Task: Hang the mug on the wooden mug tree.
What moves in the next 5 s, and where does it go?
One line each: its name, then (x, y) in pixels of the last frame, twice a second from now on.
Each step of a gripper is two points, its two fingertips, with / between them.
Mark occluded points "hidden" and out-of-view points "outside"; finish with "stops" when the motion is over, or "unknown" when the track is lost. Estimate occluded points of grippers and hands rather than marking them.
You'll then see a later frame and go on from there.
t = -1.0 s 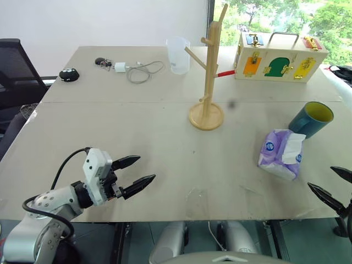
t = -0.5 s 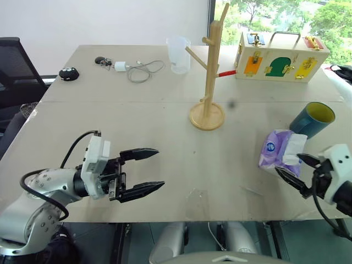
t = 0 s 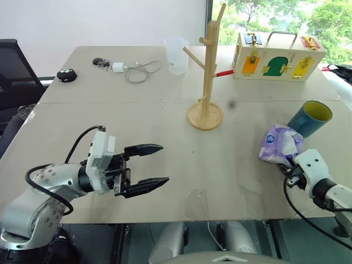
purple tissue pack: (281, 145) (298, 146) (319, 150) (330, 151) (333, 152) (335, 152) (332, 150) (331, 150) (329, 148) (331, 150) (332, 150)
teal mug with yellow-green interior: (309, 119) (308, 119) (307, 118) (307, 118) (309, 118) (309, 118) (307, 116) (306, 115) (295, 103) (254, 67) (236, 64)
left gripper: (163, 147)/(169, 178) (172, 146)/(177, 178) (183, 146)/(185, 178) (187, 143)/(191, 175) (181, 139)/(187, 169) (177, 136)/(185, 165) (175, 136)/(183, 166) (174, 134)/(183, 164) (173, 134)/(182, 163) (161, 137)/(173, 162) (146, 132)/(162, 156)
right gripper: (276, 162)/(285, 155) (297, 164)/(308, 157) (321, 168)/(335, 159) (331, 168)/(345, 158) (294, 148)/(311, 140) (273, 135)/(292, 129) (277, 132)/(296, 126) (276, 126)/(294, 121) (269, 115)/(285, 110) (234, 91)/(246, 85) (219, 90)/(230, 83)

